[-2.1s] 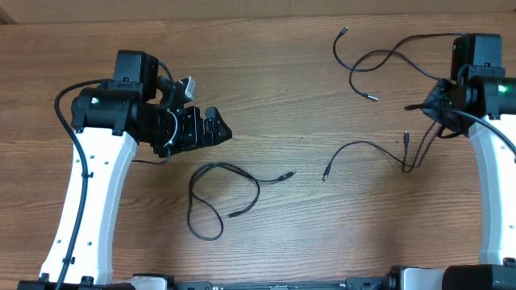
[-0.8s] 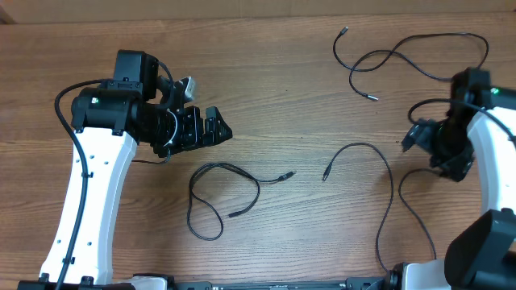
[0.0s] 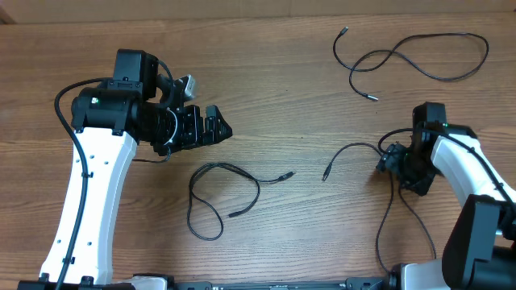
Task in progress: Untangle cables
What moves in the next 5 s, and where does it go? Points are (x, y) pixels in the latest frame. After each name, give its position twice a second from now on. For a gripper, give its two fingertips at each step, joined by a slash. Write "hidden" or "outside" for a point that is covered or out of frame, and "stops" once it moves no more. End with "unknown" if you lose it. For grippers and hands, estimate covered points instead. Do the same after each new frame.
thin black cable: (395, 205) (395, 205) (382, 204) (396, 161) (422, 138) (432, 133) (431, 139) stops
robot's right gripper: (382, 171)/(407, 186) (381, 182)/(404, 195) (390, 185)/(391, 185) (411, 149)/(411, 149) (449, 120)/(449, 120) (464, 116)/(464, 118) (433, 108)/(445, 139) (430, 143)/(456, 177) (392, 174)/(421, 203) (358, 172)/(391, 190) (363, 160)/(389, 168)

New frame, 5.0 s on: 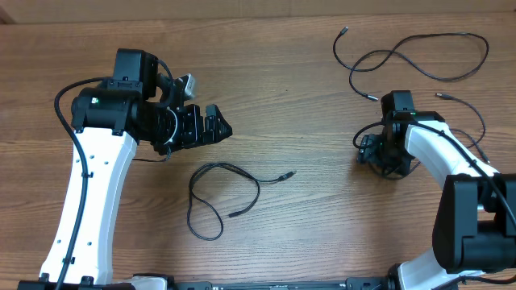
thin black cable: (431, 139) (431, 139) (430, 129) (430, 125) (430, 123) stops
robot's right gripper: (363, 160)/(389, 168) (369, 164)/(373, 165) (369, 144)/(369, 144) (368, 106)/(368, 106) (404, 114)/(421, 123) (451, 119)/(469, 135) (459, 148)/(468, 157) (463, 136)/(471, 144) (450, 131)/(463, 145) (415, 135)/(427, 150) (380, 143)/(395, 155)

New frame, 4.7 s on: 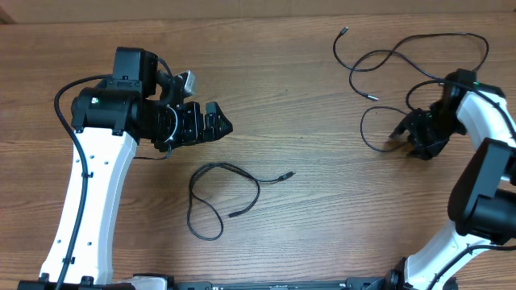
robot's left gripper: (195, 137)/(230, 128) (193, 137)/(229, 128) (193, 137)/(229, 128) (193, 137)/(229, 128) (193, 132)/(229, 124) (189, 132)/(226, 124) (203, 138)/(240, 134) (189, 144)/(232, 140) (160, 143)/(202, 129) (140, 151)/(179, 128) (139, 160)/(179, 137)
robot's right gripper: (392, 138)/(407, 153) (370, 146)/(384, 157) (367, 131)/(381, 142) (362, 137)/(380, 153) (366, 139)/(392, 156) (364, 162)/(396, 174) (360, 162)/(398, 177) (341, 151)/(376, 170) (304, 158)/(337, 170) (254, 179)/(286, 179) (248, 195)/(266, 196)

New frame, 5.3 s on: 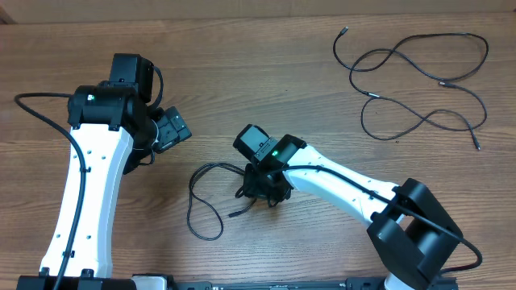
black braided USB cable: (225, 191) (225, 191) (225, 191) (226, 193) (248, 181) (313, 148) (290, 159) (289, 154) stops
robot's left gripper: (140, 161)/(180, 137) (142, 161)/(182, 137) (142, 161)/(182, 137) (142, 161)/(182, 137) (145, 160)/(185, 137) (158, 157)/(199, 140) (208, 140)/(246, 139) (250, 144)/(283, 158) (253, 141)/(286, 155) (268, 142)/(279, 147) (269, 142)/(277, 146)
robot's right gripper: (252, 194)/(266, 196) (254, 193)/(269, 196) (258, 197)/(265, 199) (263, 200)/(263, 200) (275, 185)/(275, 185) (320, 145)/(320, 145) (313, 147)/(313, 147) (306, 140)/(306, 140) (300, 135)/(300, 135) (302, 136)/(302, 136) (307, 137)/(307, 137)

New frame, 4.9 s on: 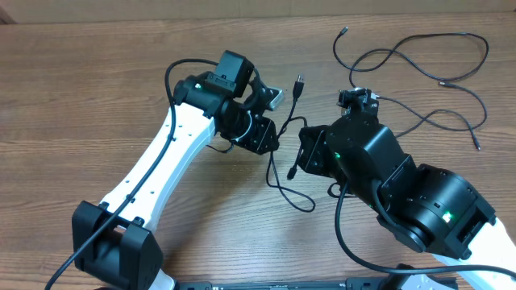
black braided USB cable: (289, 152) (287, 152) (288, 151) (288, 136) (291, 121) (294, 114) (290, 115) (306, 133) (352, 133) (352, 158) (352, 183)
robot's left gripper: (269, 143)/(277, 146) (271, 139)/(281, 143) (272, 141)/(272, 141) (256, 124)/(256, 124) (268, 114)/(269, 114) (274, 112)/(274, 112) (274, 112)/(275, 112) (253, 121)/(286, 107) (254, 121)/(285, 110) (245, 123)/(279, 114) (244, 123)/(278, 114)
robot's right gripper: (307, 137)/(307, 137) (304, 137)/(304, 137) (313, 140)/(313, 140) (372, 128)/(373, 129) (324, 135)/(345, 140) (301, 140)/(319, 143) (311, 134)/(311, 134) (338, 126)/(338, 126) (379, 105)/(379, 105) (427, 134)/(427, 134) (393, 148)/(407, 154)

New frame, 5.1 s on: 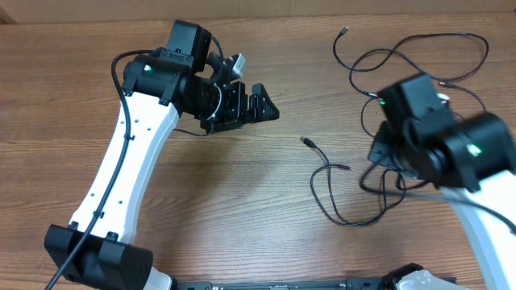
black braided USB cable: (352, 188) (352, 188) (352, 188) (352, 188) (352, 188) (348, 187) (330, 164) (339, 132) (337, 127) (338, 124) (340, 123)
robot's left gripper: (244, 124)/(278, 115) (239, 126)/(274, 118) (237, 126)/(273, 118) (236, 126)/(272, 118) (234, 129)/(271, 120) (234, 129)/(271, 121) (238, 130)/(275, 124) (246, 134)/(278, 131) (256, 136)/(285, 135) (304, 142)/(326, 155) (322, 130)/(347, 149)
robot's right gripper: (384, 151)/(401, 157) (401, 161)/(432, 177) (383, 176)/(404, 187) (377, 182)/(394, 191) (376, 189)/(390, 197) (380, 191)/(380, 191) (353, 163)/(353, 163) (346, 101)/(347, 101) (347, 90)/(347, 90) (349, 88)/(349, 88) (351, 88)/(351, 88)

